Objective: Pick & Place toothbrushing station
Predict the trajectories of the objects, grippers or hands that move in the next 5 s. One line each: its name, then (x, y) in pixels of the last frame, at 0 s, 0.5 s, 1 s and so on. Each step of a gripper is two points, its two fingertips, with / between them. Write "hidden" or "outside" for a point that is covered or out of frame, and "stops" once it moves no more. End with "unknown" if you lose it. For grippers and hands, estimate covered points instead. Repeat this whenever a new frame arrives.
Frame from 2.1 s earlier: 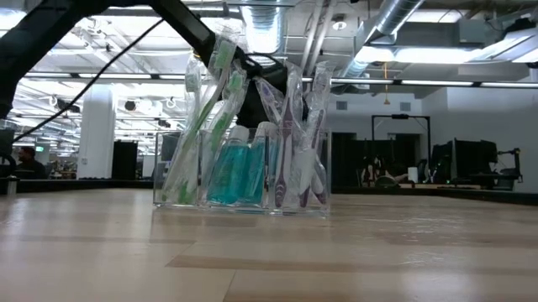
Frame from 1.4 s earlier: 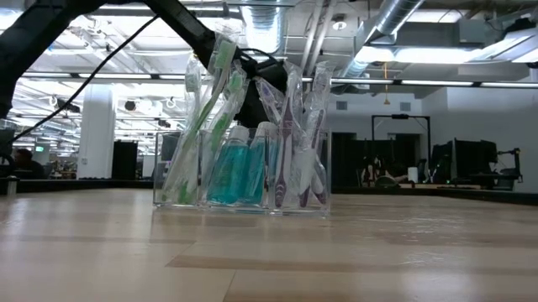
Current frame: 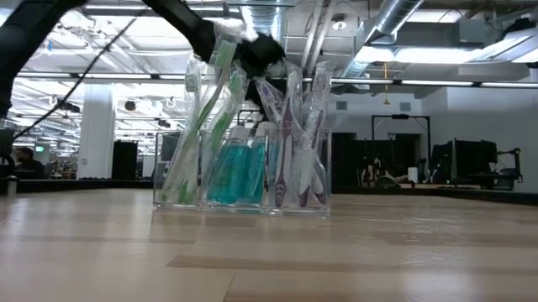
robot's left gripper: (305, 139)/(305, 139) (288, 44)/(288, 44) outside outside outside outside outside (269, 43)/(273, 36) (271, 34)/(272, 29) outside outside

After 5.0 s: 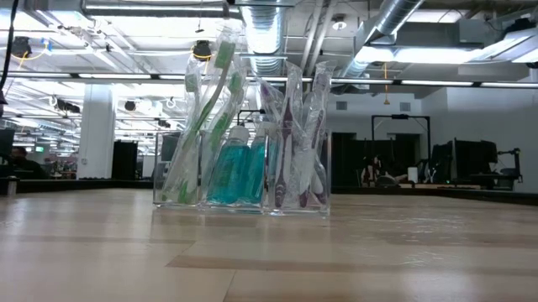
wrapped purple toothbrush: hidden (332, 23) (332, 38) (329, 47) (322, 71) (319, 102) (311, 120) (294, 122) stops
robot's left gripper: outside outside outside (255, 1)/outside (255, 0)/outside (255, 3)/outside (255, 1)/outside (255, 0)/outside outside outside outside
robot's right gripper: outside outside (329, 6)/(329, 6) (329, 20)/(329, 20) (319, 37)/(319, 37) (327, 74)/(327, 74) (311, 80)/(314, 82) (266, 46)/(296, 65) outside outside outside

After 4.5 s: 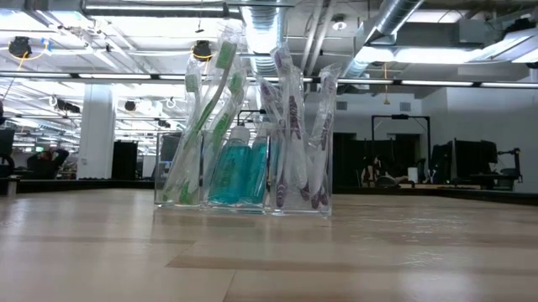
robot's left gripper: outside outside outside outside (134, 12)/(132, 3) (150, 58)/(149, 50) (159, 82)/(159, 74) (160, 81)/(160, 73) (162, 95)/(162, 87) (164, 115)/(165, 107) (164, 116)/(165, 108)
robot's right gripper: outside outside outside outside outside (448, 11)/(443, 29) (415, 75)/(414, 89) (416, 79)/(409, 95) stops

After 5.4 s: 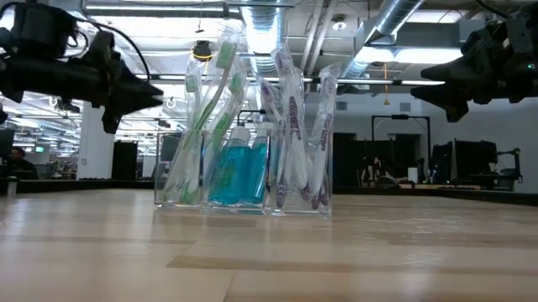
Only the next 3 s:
robot's left gripper: (164, 105)/(164, 97) (151, 51)/(148, 41) (140, 31)/(134, 19) stops

